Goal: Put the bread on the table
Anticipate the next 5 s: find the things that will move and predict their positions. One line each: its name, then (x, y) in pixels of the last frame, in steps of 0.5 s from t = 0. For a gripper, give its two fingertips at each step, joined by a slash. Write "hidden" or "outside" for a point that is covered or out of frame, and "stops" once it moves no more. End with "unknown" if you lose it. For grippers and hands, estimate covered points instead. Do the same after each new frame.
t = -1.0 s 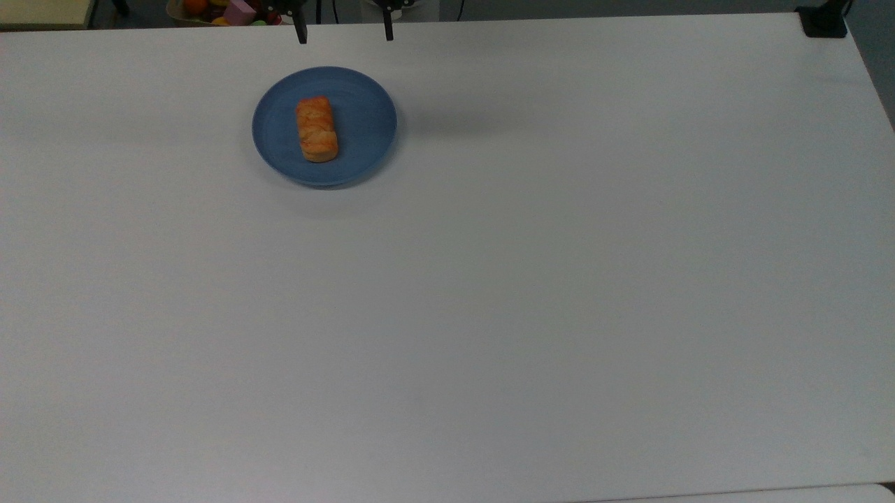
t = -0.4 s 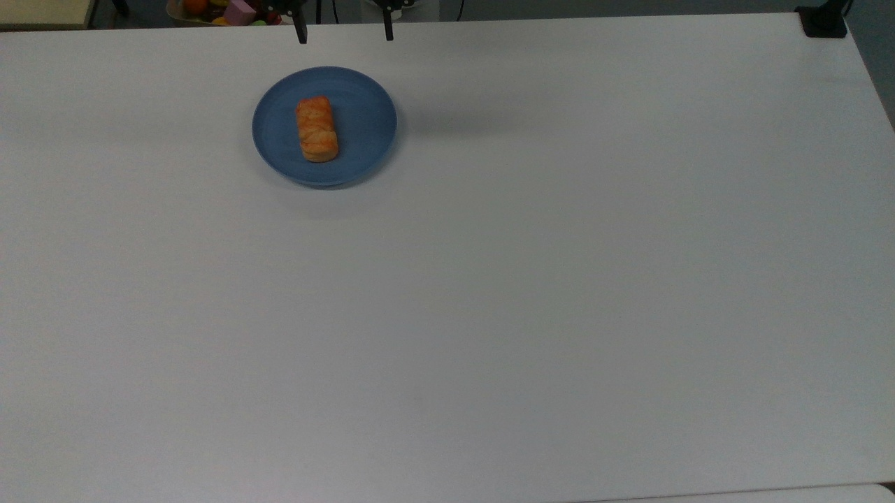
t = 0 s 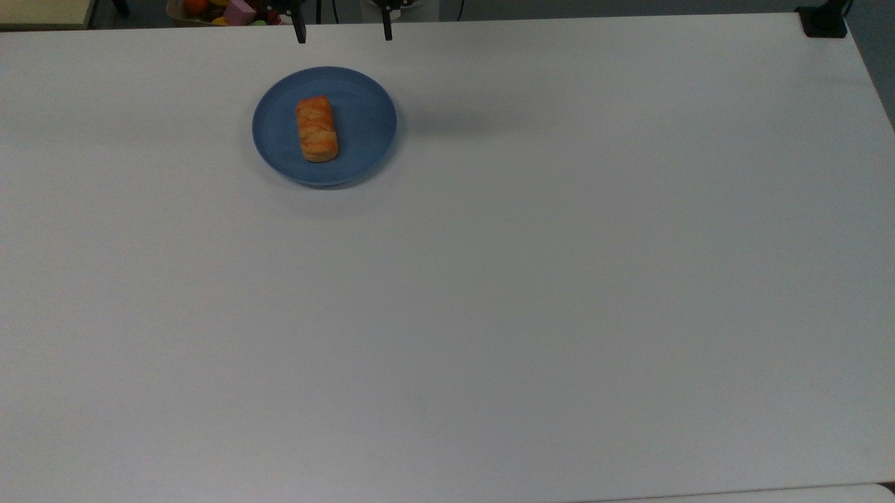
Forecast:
gripper: (305, 36)/(383, 33) (313, 20)/(388, 16) (332, 17)/(401, 11) (326, 35)/(386, 27) (282, 78)/(342, 72) (282, 112)/(340, 106) (288, 125)/(342, 119) (299, 134)/(337, 129) (307, 132)/(329, 130) (304, 130)/(326, 127) (300, 128)/(323, 126)

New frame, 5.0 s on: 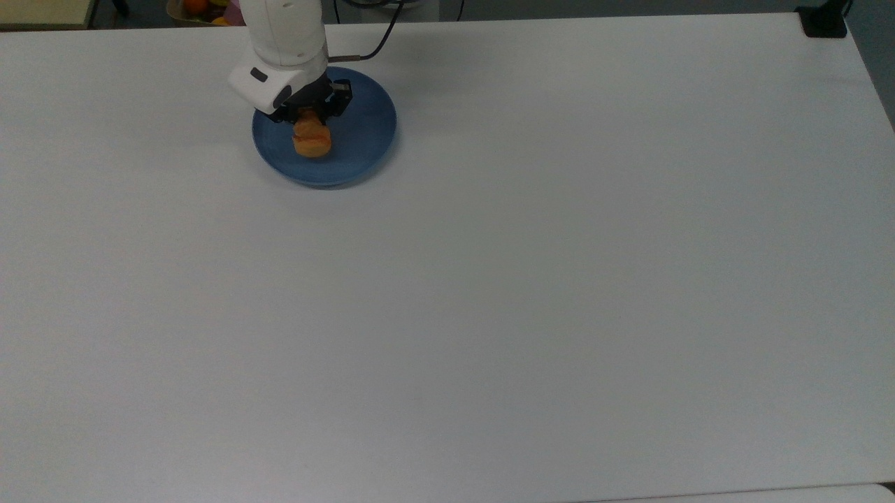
golden bread pastry: (310, 124) (281, 123) (184, 152) (89, 214) (38, 269) (42, 300) (43, 314) stops
gripper: (300, 128)/(322, 126) (272, 126)/(297, 124) (168, 152)/(199, 151) (74, 220)/(106, 220) (24, 278)/(54, 281) (27, 304)/(60, 308) (7, 297)/(77, 306) outside/(52, 294) (30, 183)/(108, 188) (132, 51)/(205, 64) outside

